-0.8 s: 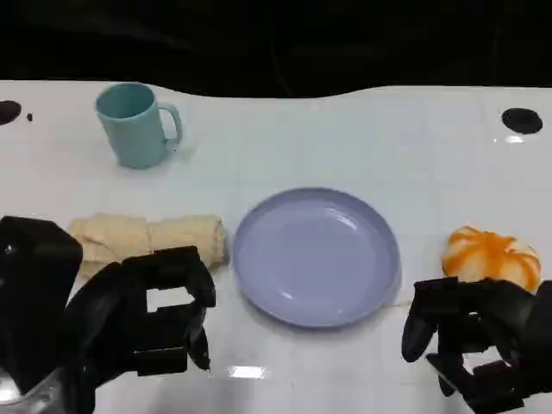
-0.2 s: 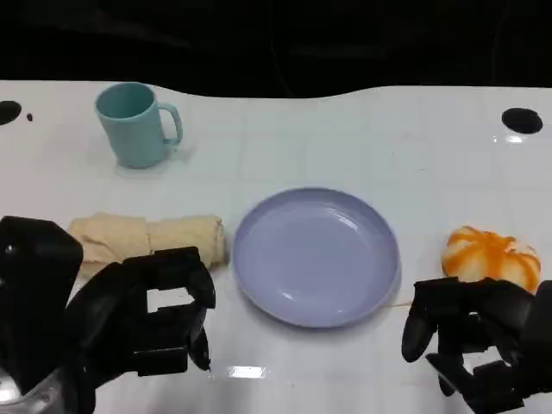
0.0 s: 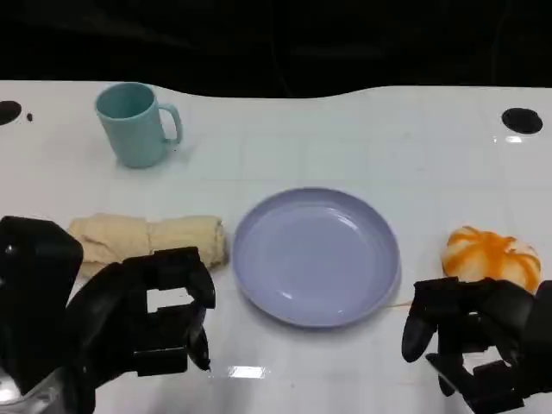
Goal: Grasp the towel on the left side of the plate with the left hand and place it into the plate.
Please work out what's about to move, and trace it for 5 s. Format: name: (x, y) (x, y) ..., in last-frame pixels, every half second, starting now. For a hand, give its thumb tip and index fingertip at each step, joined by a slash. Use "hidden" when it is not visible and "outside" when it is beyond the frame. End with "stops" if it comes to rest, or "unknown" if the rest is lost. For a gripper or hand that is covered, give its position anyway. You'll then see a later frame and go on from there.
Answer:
rolled beige towel: (146, 245) (146, 245) (146, 245) (146, 245) (146, 245) (141, 248) (156, 236) (187, 213) (235, 206) (297, 231) (309, 260)
left black robot hand: (201, 306)/(210, 304) (200, 301)/(210, 298) (211, 293)/(227, 238) (182, 281)/(202, 232) (152, 269)/(177, 226) (139, 265)/(159, 234) (157, 255)/(174, 224) (189, 236)/(206, 195) (237, 234)/(256, 186) (296, 255)/(323, 204) (303, 267)/(340, 204)
right black robot hand: (428, 356)/(410, 359) (427, 356)/(409, 359) (426, 354)/(408, 357) (424, 354)/(407, 357) (423, 354)/(405, 358) (421, 354)/(404, 358) (421, 355)/(404, 358) (422, 355)/(404, 359) (420, 356)/(402, 360) (416, 359)/(398, 363) (415, 361)/(397, 364)

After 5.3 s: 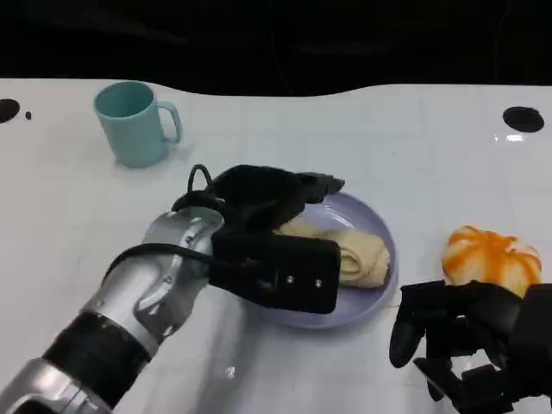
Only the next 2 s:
left black robot hand: (305, 259)/(342, 184) (285, 267)/(307, 178) (240, 248)/(272, 241) (223, 273)/(243, 267) (205, 298)/(215, 294)
right black robot hand: (415, 361)/(397, 364) (419, 356)/(401, 360) (419, 356)/(401, 360) (422, 357)/(404, 360) (426, 357)/(408, 360)

